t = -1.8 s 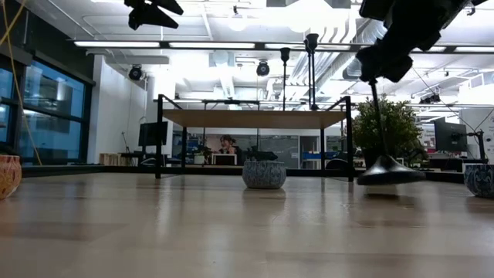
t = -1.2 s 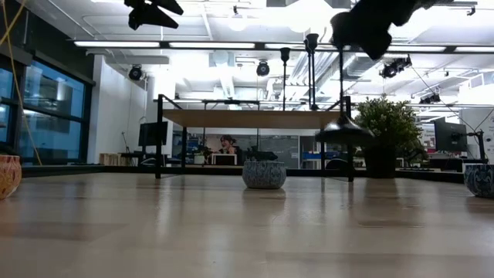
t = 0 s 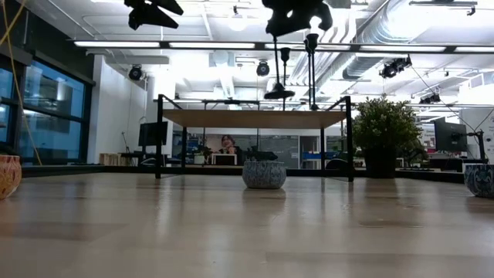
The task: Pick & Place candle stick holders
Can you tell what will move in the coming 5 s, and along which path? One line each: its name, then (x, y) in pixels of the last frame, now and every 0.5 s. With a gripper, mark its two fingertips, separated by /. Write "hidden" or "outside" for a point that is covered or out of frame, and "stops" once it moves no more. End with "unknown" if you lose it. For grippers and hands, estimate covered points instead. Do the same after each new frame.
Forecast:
black candlestick holder: (277, 59) (279, 71) (280, 74) (281, 76) stops
robot's right gripper: (267, 31)/(276, 34) (270, 45)/(279, 46) (273, 46)/(281, 48) (270, 54)/(279, 56) (275, 59)/(283, 59) (275, 59)/(287, 59) (288, 57)/(301, 56) (311, 55)/(322, 58) (337, 59)/(344, 66) (373, 61)/(380, 71) (410, 55)/(416, 65)

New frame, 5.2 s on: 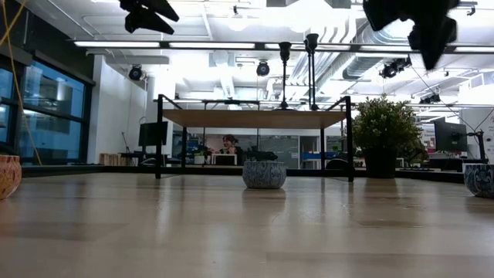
robot's right gripper: (428, 58)/(431, 71) outside outside outside outside outside outside outside outside outside outside

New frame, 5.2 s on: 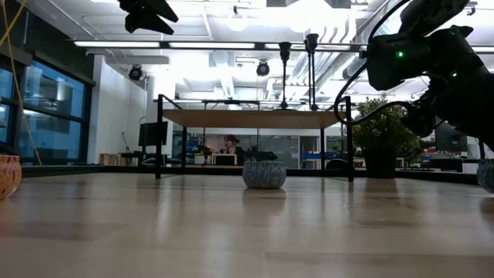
blue patterned candle bowl: (492, 177) (490, 161) (452, 136) (418, 116) (334, 99) (280, 89) (239, 88) (224, 83) (218, 59) (212, 50) (208, 48)
robot's left gripper: (173, 23)/(176, 10) (173, 22)/(176, 10) (176, 13)/outside (176, 14)/(175, 1) (176, 14)/(175, 1) (175, 17)/(175, 4) (173, 3)/outside (166, 16)/outside (184, 25)/outside (204, 41)/(192, 12) (213, 40)/(202, 11)
robot's right gripper: outside outside (462, 136)/(462, 136) (426, 120)/(426, 120) (346, 105)/(346, 105) (276, 82)/(276, 82) (257, 86)/(257, 86) (239, 94)/(239, 94) (228, 61)/(228, 61) (228, 57)/(228, 57) (225, 56)/(225, 56)

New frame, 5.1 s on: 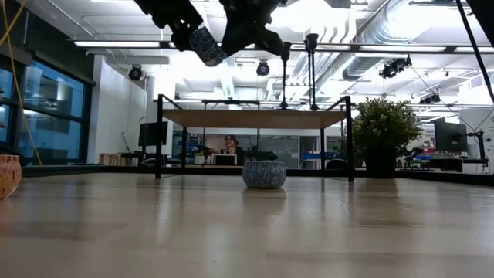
blue patterned candle bowl: (208, 47) (200, 41) (194, 39) (195, 40) (196, 40) (196, 39) (196, 39) (194, 41) (192, 48) (189, 47) (183, 48)
robot's left gripper: (213, 39)/(201, 9) (214, 39)/(200, 15) (213, 47)/(200, 25) (212, 48)/(201, 28) (211, 46)/(203, 31) (211, 46)/(203, 31) (211, 46)/(202, 31) (210, 47)/(201, 32) (207, 55)/(204, 45) (206, 54)/(208, 48) (191, 46)/(195, 37)
robot's right gripper: (222, 55)/(222, 55) (215, 51)/(215, 51) (210, 47)/(210, 47) (212, 49)/(212, 49) (213, 50)/(213, 50) (213, 50)/(213, 50) (212, 49)/(212, 49) (214, 50)/(218, 54) (235, 41)/(241, 47) (264, 35)/(270, 39) (278, 37)/(282, 41)

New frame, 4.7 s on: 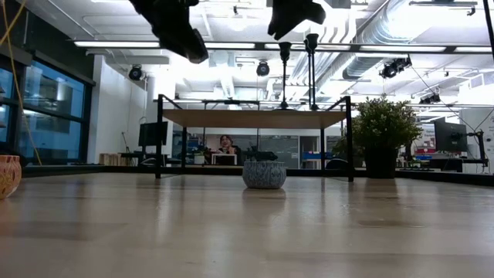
blue patterned candle bowl: (188, 46) (179, 49) (189, 51) (204, 68) (210, 84) (216, 91) (215, 97) (213, 98) stops
robot's left gripper: (201, 51)/(204, 44) (188, 47)/(192, 36) (196, 53)/(205, 40) (209, 72)/(224, 66) (208, 88)/(225, 84) (211, 93)/(230, 91) (206, 99)/(225, 98) (206, 102)/(226, 100) (206, 105)/(225, 104) stops
robot's right gripper: (272, 35)/(277, 39) (287, 36)/(291, 40) (313, 24)/(315, 28) (327, 37)/(330, 44) (337, 45)/(340, 52) (339, 46)/(341, 53) (337, 46)/(340, 53) (335, 44)/(337, 50) stops

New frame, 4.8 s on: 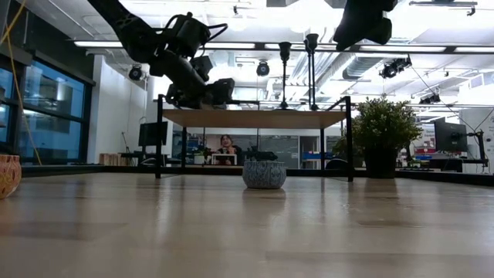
robot's left gripper: (206, 107)/(225, 106) (205, 108)/(225, 108) (205, 110)/(224, 110) (206, 110)/(227, 110) (208, 104)/(231, 104) (215, 92)/(237, 92) (221, 81)/(234, 77) (228, 79)/(231, 77) (227, 93)/(227, 93) stops

